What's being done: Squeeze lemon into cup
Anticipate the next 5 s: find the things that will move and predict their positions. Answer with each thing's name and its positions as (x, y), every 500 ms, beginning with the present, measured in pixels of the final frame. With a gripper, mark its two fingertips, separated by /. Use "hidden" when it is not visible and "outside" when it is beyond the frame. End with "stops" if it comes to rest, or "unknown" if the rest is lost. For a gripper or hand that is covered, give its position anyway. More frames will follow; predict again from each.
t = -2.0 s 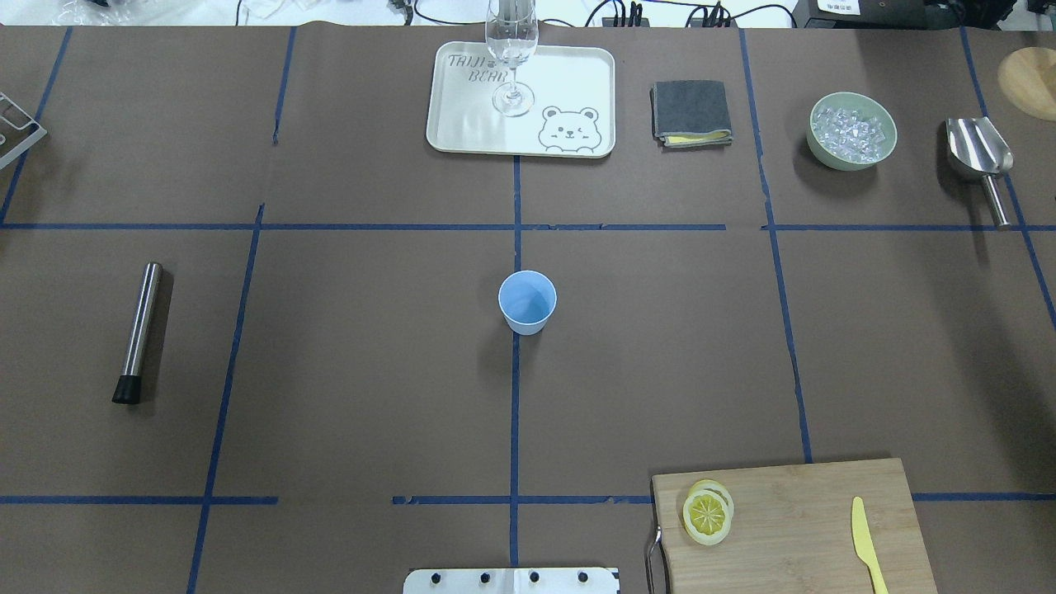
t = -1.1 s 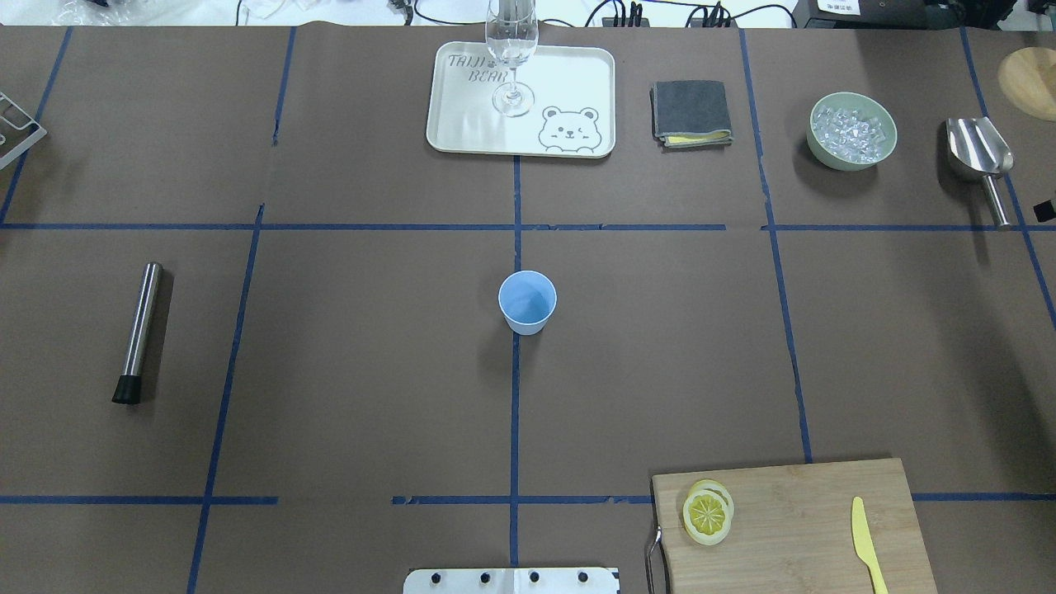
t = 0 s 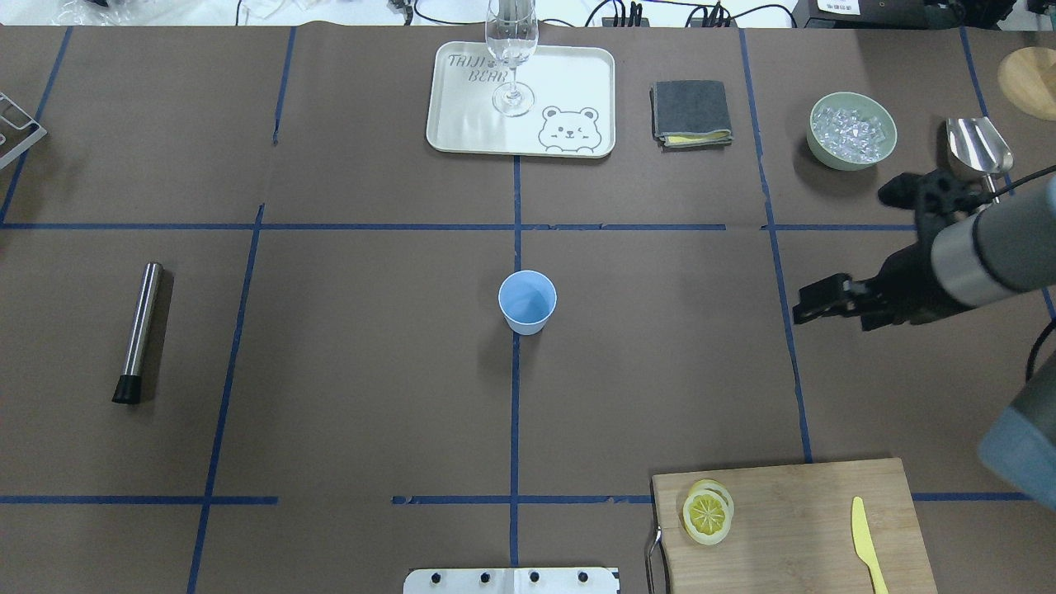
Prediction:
robot's right gripper: (794, 319)/(857, 324) (640, 440)/(711, 450) (646, 483)/(715, 494) (674, 490)/(740, 503) (671, 493)/(738, 505) (672, 501)/(738, 512) (682, 507)/(728, 515) (691, 509)/(721, 514) (705, 509)/(719, 512) (707, 504)/(719, 506) (721, 502)/(731, 504)

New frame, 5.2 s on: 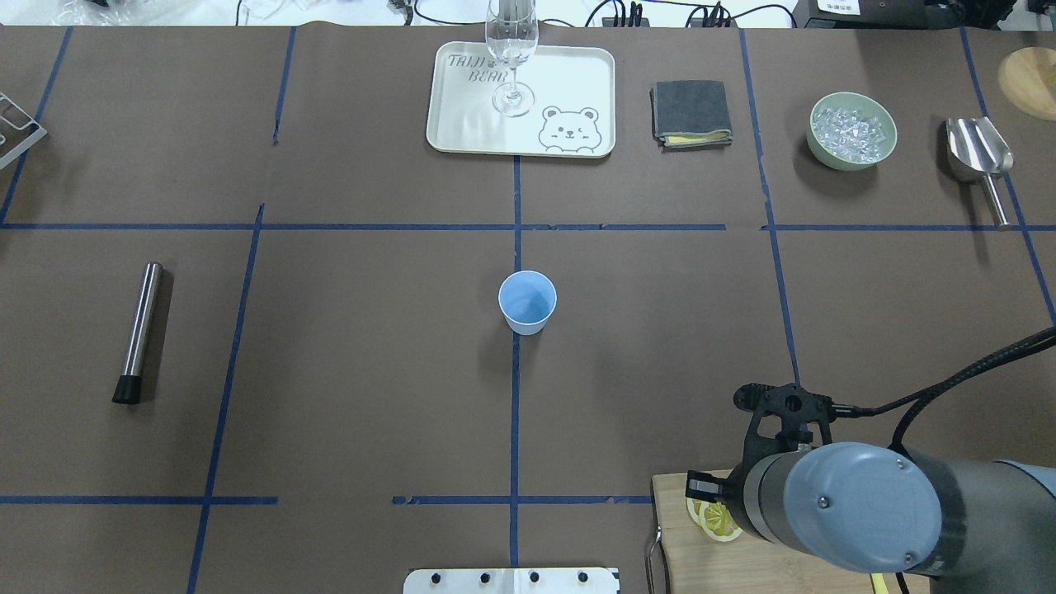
lemon slice: (731, 515) (657, 404) (597, 329) (539, 269) (533, 289) (531, 298) (528, 301) stops
robot's left gripper: outside outside outside outside outside outside outside outside outside outside/(51, 239) (82, 268)/(142, 271)
robot's right gripper: (723, 497)/(733, 499) (676, 412)/(686, 414) (587, 277)/(597, 280) (524, 238)/(532, 241) (532, 268)/(540, 271) (531, 287)/(539, 290) (526, 292)/(545, 298) (516, 288)/(555, 301) (533, 271)/(585, 289) (675, 255)/(743, 275) (751, 261)/(821, 270)

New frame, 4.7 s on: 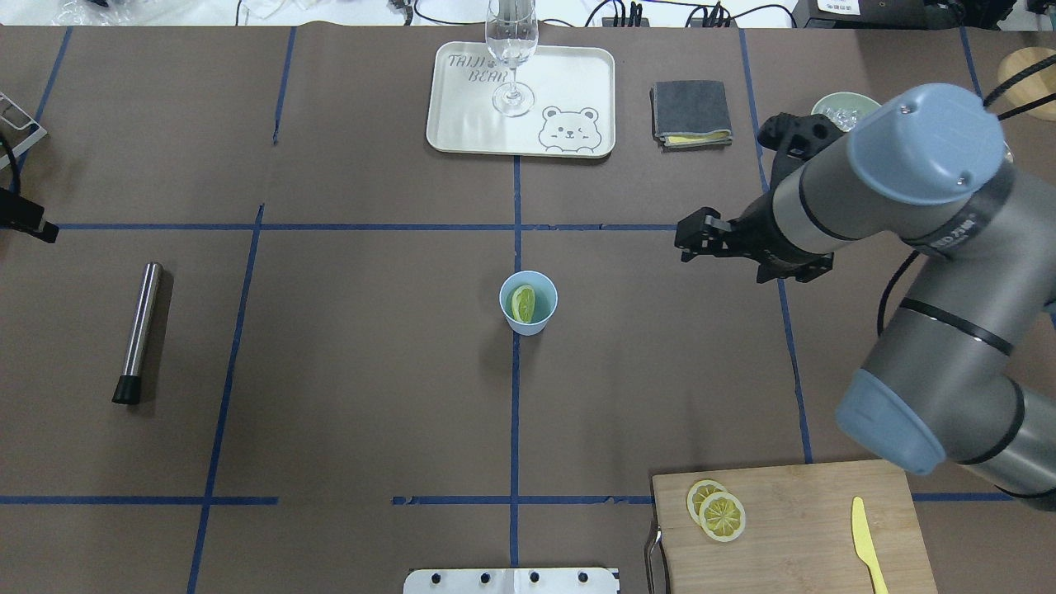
steel muddler with black tip: (139, 333) (139, 333) (141, 327) (145, 320) (166, 289) (241, 219) (383, 196) (492, 182) (507, 196) (519, 216) (526, 234)
robot's left gripper: (26, 246)/(87, 249) (100, 277)/(157, 281) (123, 296)/(174, 300) (140, 303)/(158, 304) (167, 261)/(186, 263) (228, 169)/(249, 170) (417, 151)/(439, 157) (483, 145)/(506, 151) (494, 156)/(517, 162) (512, 185)/(534, 191) (517, 197)/(539, 203)
robot's right gripper: (716, 258)/(785, 273) (754, 262)/(824, 271) (755, 262)/(824, 271) (755, 263)/(824, 271) (753, 261)/(823, 270) (760, 255)/(830, 265) (800, 239)/(872, 249) (816, 234)/(888, 243) stops

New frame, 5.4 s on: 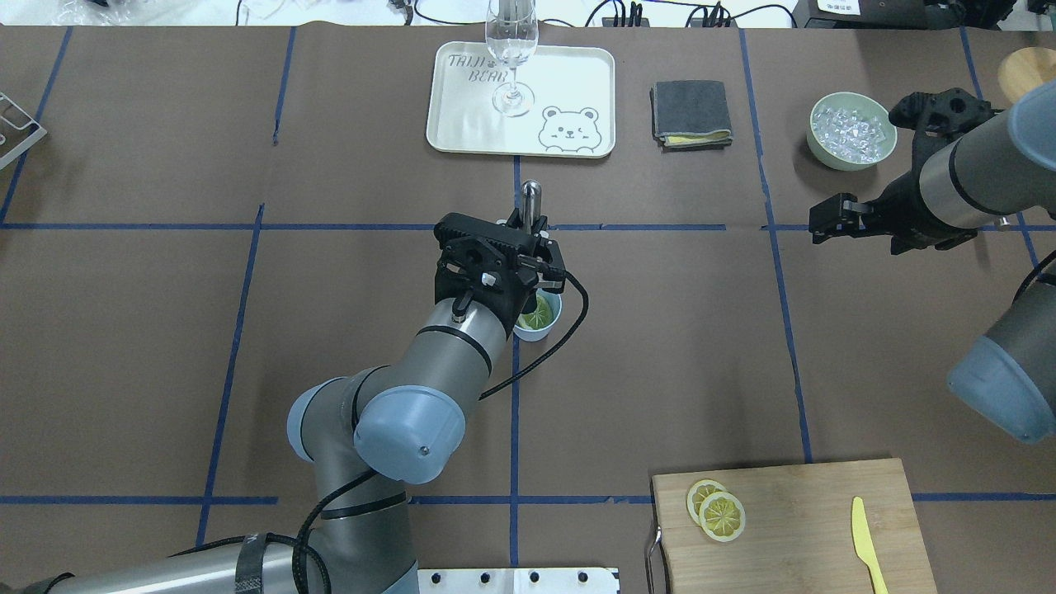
steel muddler with black tip: (530, 246) (532, 255) (533, 252) (463, 222) (394, 192) (298, 228) (194, 285) (114, 330) (122, 336) (141, 343) (152, 345)
robot's left gripper: (521, 214)/(542, 220) (523, 226)/(544, 232) (530, 220)/(551, 227) (531, 166)/(556, 178) (408, 158)/(429, 167) (247, 135)/(266, 142) (148, 224)/(167, 227) (116, 300)/(135, 299) (122, 300)/(141, 300) (145, 312)/(163, 313) (147, 309)/(180, 311)
robot's right gripper: (818, 236)/(890, 246) (817, 237)/(889, 246) (816, 237)/(889, 246) (817, 236)/(889, 245) (819, 234)/(892, 243) (867, 230)/(941, 231) (951, 220)/(1021, 213) (973, 223)/(1041, 214) stops

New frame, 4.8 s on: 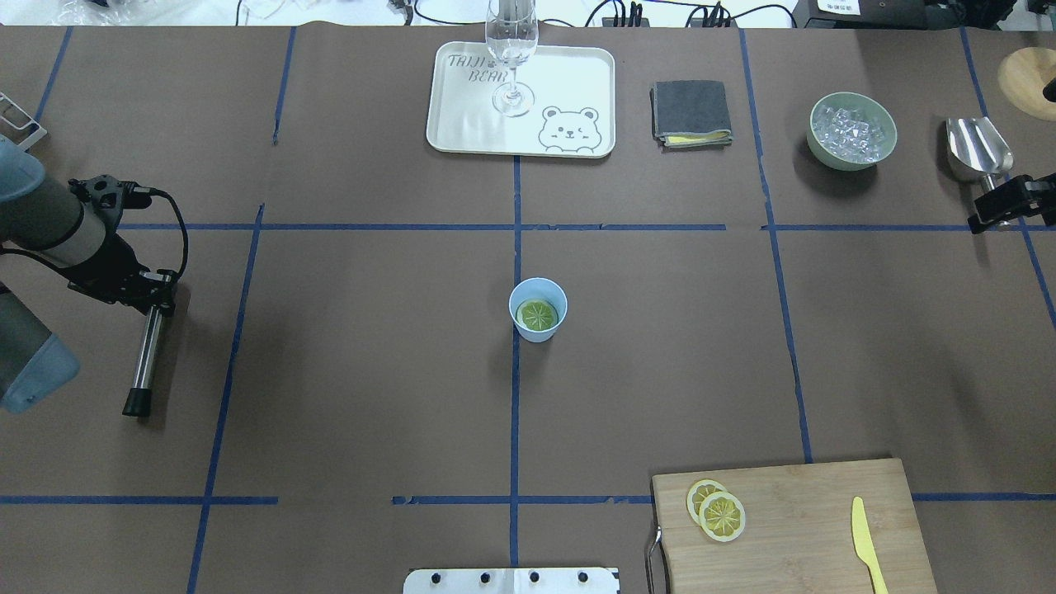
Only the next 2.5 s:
robot's left gripper: (153, 313)/(173, 314) (120, 293)/(177, 299) outside outside outside outside
robot's right gripper: (975, 226)/(1043, 218) (976, 225)/(1044, 217) (997, 218)/outside outside outside outside

